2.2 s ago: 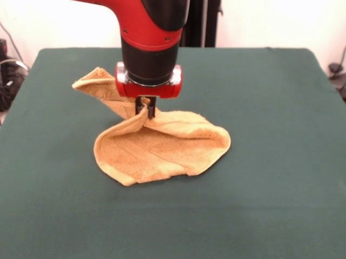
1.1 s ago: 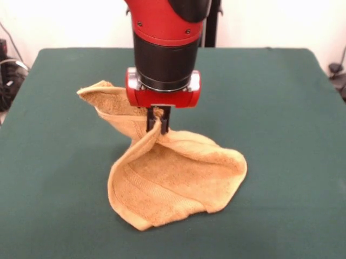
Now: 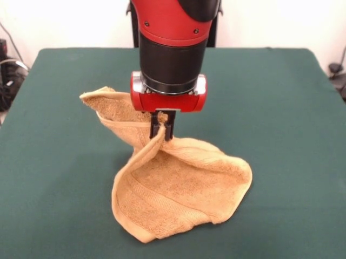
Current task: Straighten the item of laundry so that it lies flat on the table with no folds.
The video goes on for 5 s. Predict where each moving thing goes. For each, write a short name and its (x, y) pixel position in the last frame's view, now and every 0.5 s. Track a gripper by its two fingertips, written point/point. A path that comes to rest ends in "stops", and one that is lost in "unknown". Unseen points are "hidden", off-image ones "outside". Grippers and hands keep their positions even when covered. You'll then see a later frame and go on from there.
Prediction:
orange towel: (169, 173) (170, 175) (169, 175) (169, 175) (169, 176) (170, 177) (172, 179) (175, 179) (175, 179) (175, 179) (173, 174)
gripper: (164, 141)/(164, 141) (164, 144)/(163, 144) (162, 144)/(161, 144) (162, 145)/(161, 145) (162, 147)/(161, 147) (164, 146)/(164, 146) (165, 157)/(164, 157) (165, 165)/(164, 165) (164, 165)/(164, 165) (164, 165)/(164, 165) (165, 154)/(164, 154)

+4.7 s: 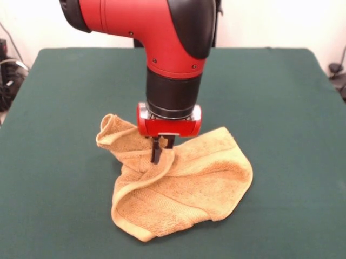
orange towel: (175, 179) (171, 170) (172, 142) (170, 137) (170, 137) (174, 120) (184, 88) (189, 78) (189, 80) (187, 99) (182, 144)
gripper: (164, 165)/(164, 165) (165, 138)/(164, 138) (159, 94)/(158, 94) (156, 90)/(156, 90) (157, 90)/(156, 90) (162, 72)/(161, 72) (174, 22)/(174, 22) (173, 0)/(172, 0) (174, 3)/(173, 3) (173, 26)/(172, 26) (171, 82)/(170, 82)

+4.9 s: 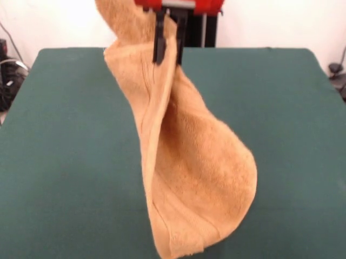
orange towel: (181, 137) (185, 172) (188, 187) (188, 188) (187, 190) (186, 191) (186, 192) (186, 192) (186, 191) (185, 189) (185, 189)
gripper: (170, 70)/(169, 70) (177, 117)/(176, 117) (181, 132)/(180, 132) (180, 136)/(179, 136) (177, 138)/(176, 138) (175, 155)/(175, 155) (174, 164)/(173, 164) (174, 164)/(173, 164) (174, 162)/(173, 162) (170, 145)/(170, 145) (170, 141)/(169, 141)

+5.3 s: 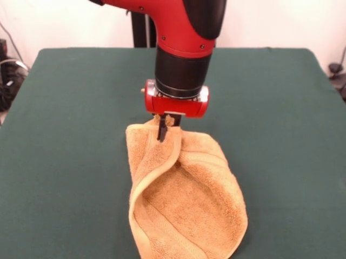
gripper: (170, 143)/(169, 143) (169, 144)/(169, 144) (171, 138)/(170, 138) (172, 132)/(171, 132) (174, 131)/(174, 131) (175, 131)/(174, 131) (176, 131)/(175, 131) stops

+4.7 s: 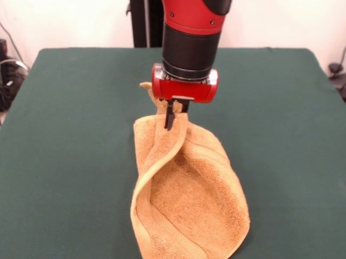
gripper: (177, 131)/(176, 131) (187, 132)/(167, 130) (189, 132)/(166, 130) (189, 133)/(166, 131) (180, 140)/(158, 138) (171, 148)/(148, 146) (171, 155)/(148, 152) (174, 155)/(152, 152) (196, 154)/(173, 153) (205, 154)/(183, 153) (203, 154)/(181, 153)

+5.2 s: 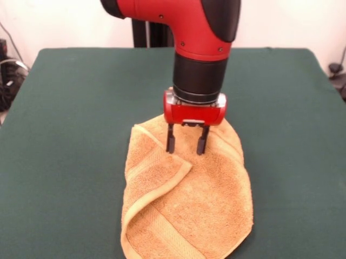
gripper: (199, 155)/(176, 154) (183, 168)/(162, 166) (183, 171)/(161, 169) stops

